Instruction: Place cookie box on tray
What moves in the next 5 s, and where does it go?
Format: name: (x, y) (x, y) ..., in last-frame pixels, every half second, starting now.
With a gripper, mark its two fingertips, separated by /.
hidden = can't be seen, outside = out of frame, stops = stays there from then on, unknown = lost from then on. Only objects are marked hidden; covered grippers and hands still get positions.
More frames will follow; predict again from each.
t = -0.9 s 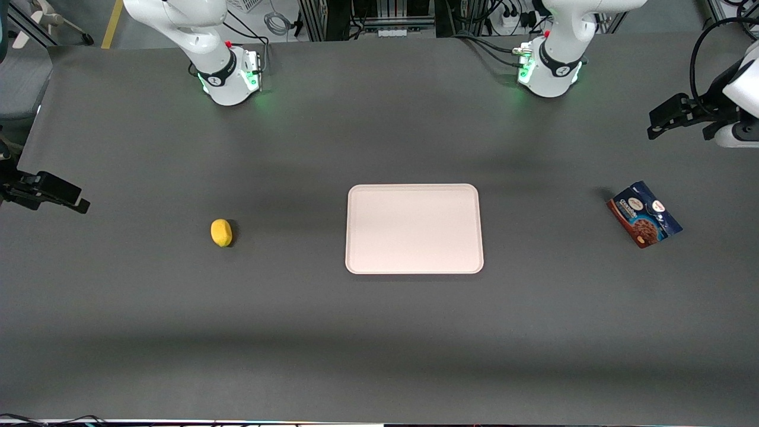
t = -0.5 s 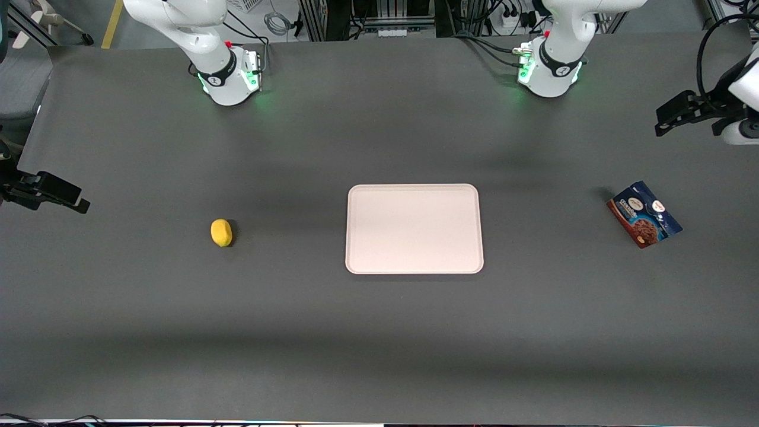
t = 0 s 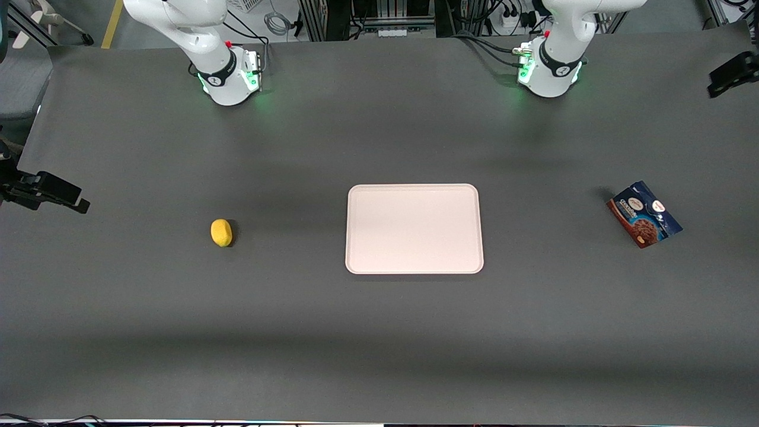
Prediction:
blue cookie box: (644, 215) (644, 215) (644, 215) (644, 215) (644, 215) (650, 215) (621, 193) (540, 196) (475, 220) (468, 232) (468, 235)
right gripper: (708, 88)/(712, 96) (713, 132)/(716, 140) (672, 179)/(676, 185) (651, 207)/(655, 213) (647, 212)/(651, 219) (652, 213)/(656, 220) (624, 188)/(627, 196) (538, 190)/(544, 196) (468, 215)/(479, 218) (458, 226)/(475, 229) (475, 215)/(490, 223)

